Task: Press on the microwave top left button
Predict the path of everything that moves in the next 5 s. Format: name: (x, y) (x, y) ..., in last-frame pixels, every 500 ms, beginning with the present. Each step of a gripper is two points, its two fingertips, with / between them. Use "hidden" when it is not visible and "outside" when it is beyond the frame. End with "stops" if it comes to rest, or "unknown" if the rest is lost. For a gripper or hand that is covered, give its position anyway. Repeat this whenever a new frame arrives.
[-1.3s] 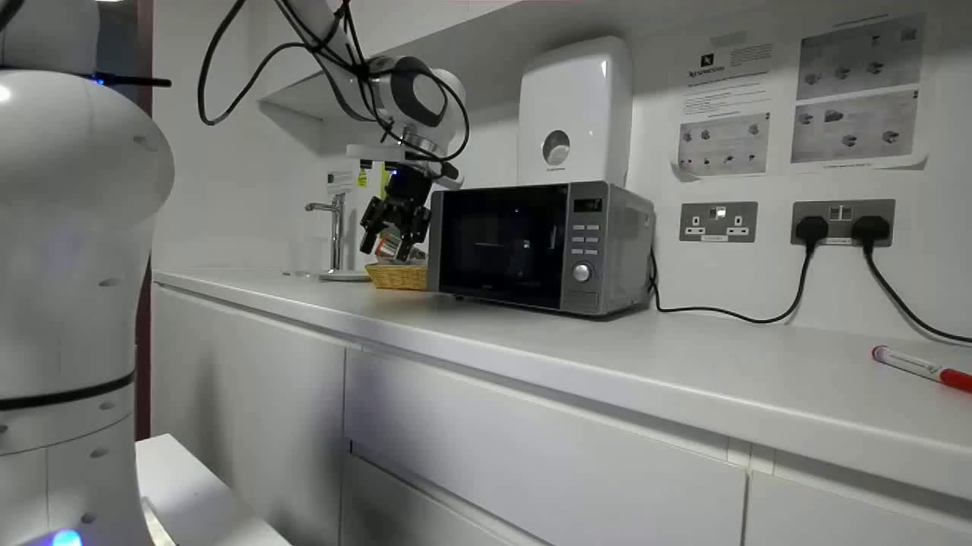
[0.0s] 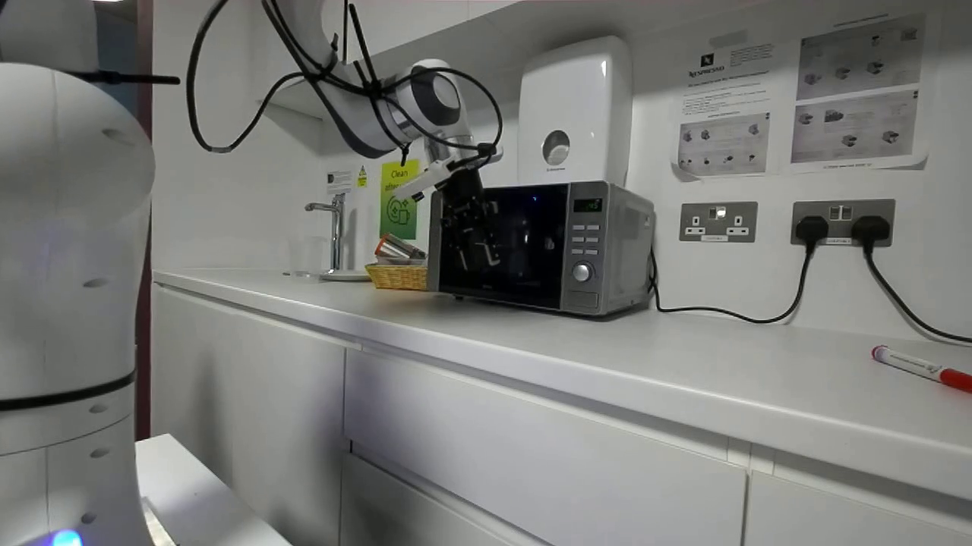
gripper: (494, 264)/(470, 268) (509, 241)/(505, 241) (539, 221)/(538, 221) (532, 217)/(532, 217) (543, 216)/(543, 216) (557, 224)/(557, 223) (567, 220)/(567, 220) (573, 223)/(573, 222) stops

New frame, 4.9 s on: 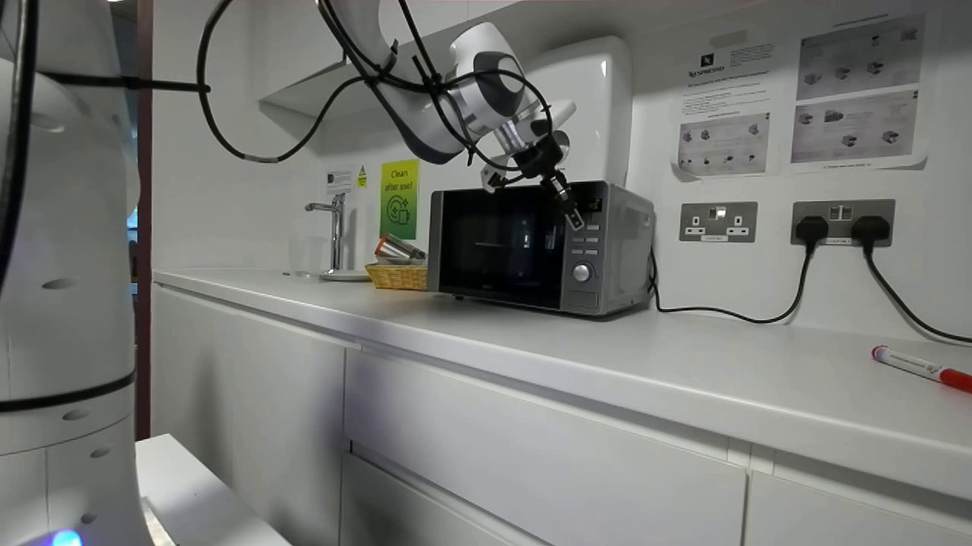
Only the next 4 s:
gripper: (578, 227)/(578, 226) (579, 227)/(578, 226) (579, 227)/(578, 227) (578, 227)/(578, 227) (579, 227)/(579, 227) (580, 236)/(580, 236) (545, 251)/(545, 250) (475, 251)/(475, 251) (444, 257)/(444, 257)

